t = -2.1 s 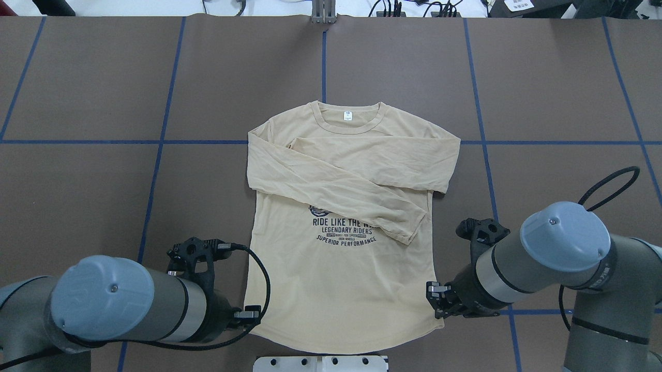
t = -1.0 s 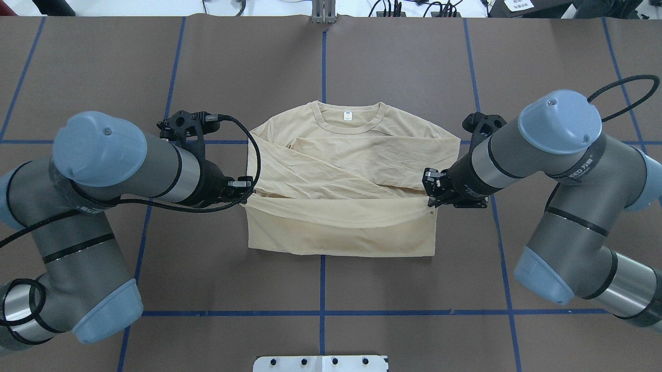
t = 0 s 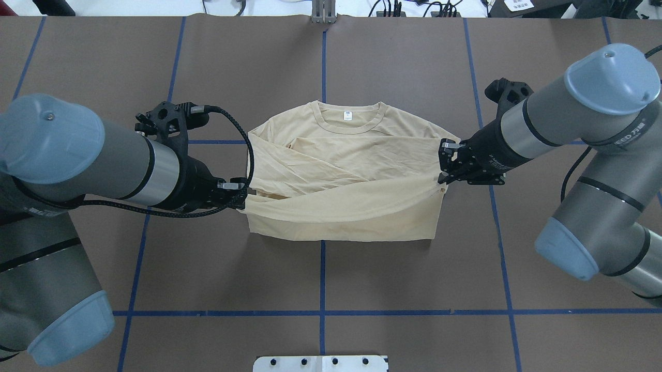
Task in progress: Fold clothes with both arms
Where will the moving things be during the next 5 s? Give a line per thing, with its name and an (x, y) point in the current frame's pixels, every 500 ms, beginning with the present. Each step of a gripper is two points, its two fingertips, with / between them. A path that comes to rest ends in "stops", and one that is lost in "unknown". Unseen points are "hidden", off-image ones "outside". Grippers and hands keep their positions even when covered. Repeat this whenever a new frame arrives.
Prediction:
robot's left gripper: (241, 201)/(242, 201) (238, 161)/(239, 161) (253, 134)/(254, 134) (261, 115)/(262, 115) (264, 110)/(264, 110) (259, 112)/(260, 112) (262, 110)/(263, 110) (255, 109)/(272, 106) (234, 106)/(266, 100) stops
robot's right gripper: (441, 180)/(441, 180) (448, 149)/(448, 150) (434, 128)/(435, 128) (430, 123)/(431, 123) (430, 124)/(430, 124) (430, 124)/(430, 124) (427, 124)/(427, 124) (421, 119)/(436, 125) (417, 115)/(451, 128) (412, 166)/(447, 182) (404, 200)/(438, 215)

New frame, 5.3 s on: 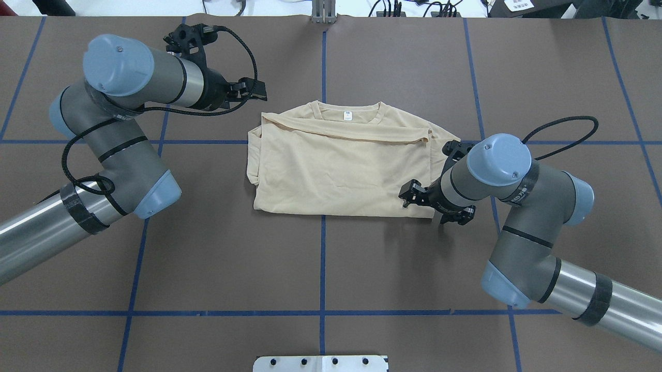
cream long-sleeved shirt: (348, 162) (348, 162) (348, 162) (348, 162) (348, 162) (348, 162) (349, 164) (353, 167) (350, 178) (350, 214) (353, 238)
robot's right gripper: (407, 204)/(440, 219) (410, 209)/(437, 221) (423, 219)/(425, 219) (422, 220)/(423, 221) (412, 214)/(435, 224) (413, 212)/(442, 224) (419, 215)/(436, 223) (426, 220)/(428, 221) (417, 237)/(418, 237) (383, 300)/(385, 301) (360, 327)/(363, 328)

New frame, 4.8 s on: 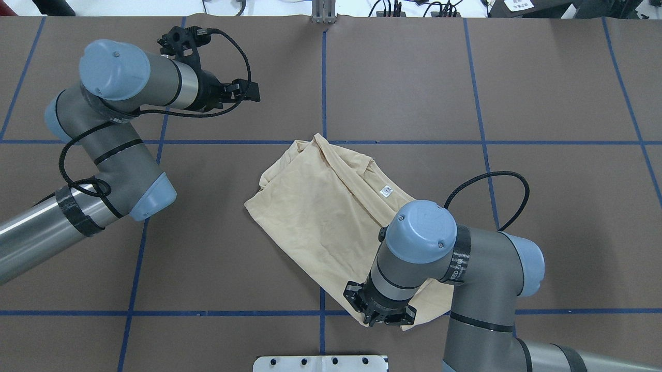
robot's left gripper: (223, 104)/(257, 97) (222, 104)/(256, 98) (219, 130)/(253, 125) (240, 197)/(277, 188) (241, 216)/(277, 208) (235, 210)/(270, 203) (238, 207)/(267, 201) (242, 206)/(264, 202) (245, 205)/(264, 202) (254, 203)/(258, 202) (258, 197)/(259, 197)
robot's right gripper: (369, 320)/(371, 320) (348, 326)/(366, 334) (354, 225)/(394, 245) (383, 169)/(423, 188) (386, 164)/(426, 182) stops

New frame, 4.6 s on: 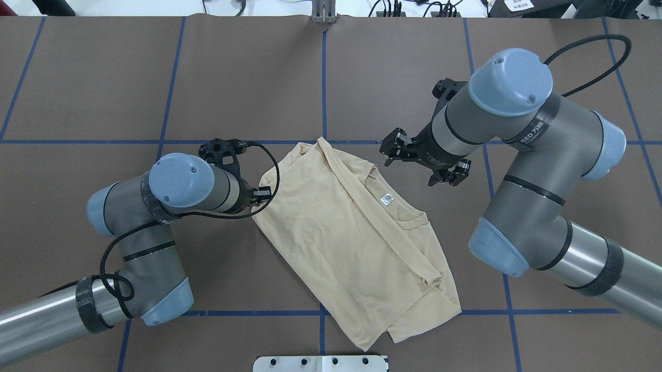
cream long-sleeved shirt: (353, 242) (355, 239) (348, 228) (340, 217) (332, 205) stops
robot's left gripper: (256, 202)/(257, 202) (260, 192)/(261, 192) (267, 157)/(268, 156) (276, 128)/(277, 128) (283, 117)/(284, 116) (274, 105)/(287, 103) (228, 85)/(263, 81) (195, 99)/(230, 97) (185, 106)/(220, 104) stops
robot's right gripper: (388, 164)/(428, 181) (391, 163)/(430, 181) (394, 162)/(433, 180) (396, 162)/(436, 180) (398, 161)/(437, 179) (396, 157)/(435, 175) (388, 154)/(427, 169) (360, 185)/(400, 192) (345, 231)/(386, 231) (342, 241)/(381, 240) (351, 247)/(390, 246)

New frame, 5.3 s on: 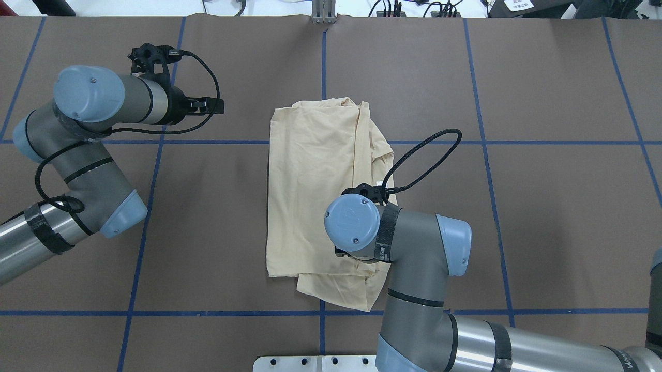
robot's right gripper: (357, 254)/(396, 252) (355, 258)/(395, 255) (355, 265)/(395, 262) (355, 267)/(394, 263) (362, 264)/(401, 259) (375, 259)/(415, 254) (378, 258)/(417, 253) (367, 254)/(406, 248) (357, 252)/(393, 246) (366, 254)/(396, 250) (372, 251)/(398, 249)

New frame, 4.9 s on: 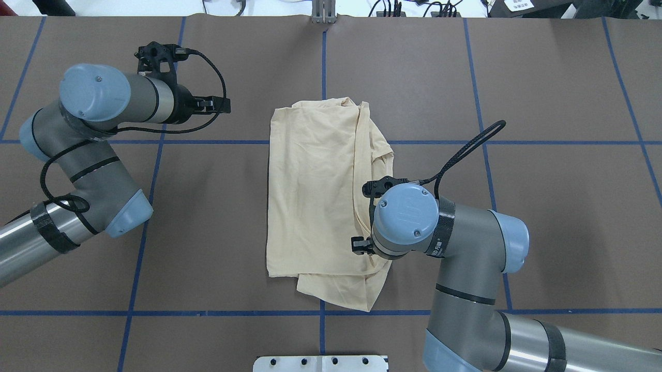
robot's left gripper: (192, 110)/(227, 109) (192, 110)/(228, 109) (193, 109)/(228, 108) (193, 109)/(228, 108) (193, 109)/(228, 108) (193, 109)/(228, 108) (193, 109)/(229, 108) (195, 111)/(230, 110) (197, 114)/(232, 113) (206, 132)/(240, 129) (234, 183)/(267, 168)
robot's right gripper: (371, 251)/(397, 249) (375, 253)/(397, 251) (383, 257)/(387, 256) (386, 257)/(386, 257) (395, 262)/(395, 262) (408, 275)/(408, 275) (401, 275)/(415, 276) (381, 225)/(422, 230) (366, 178)/(409, 184) (360, 185)/(401, 192) (367, 201)/(405, 213)

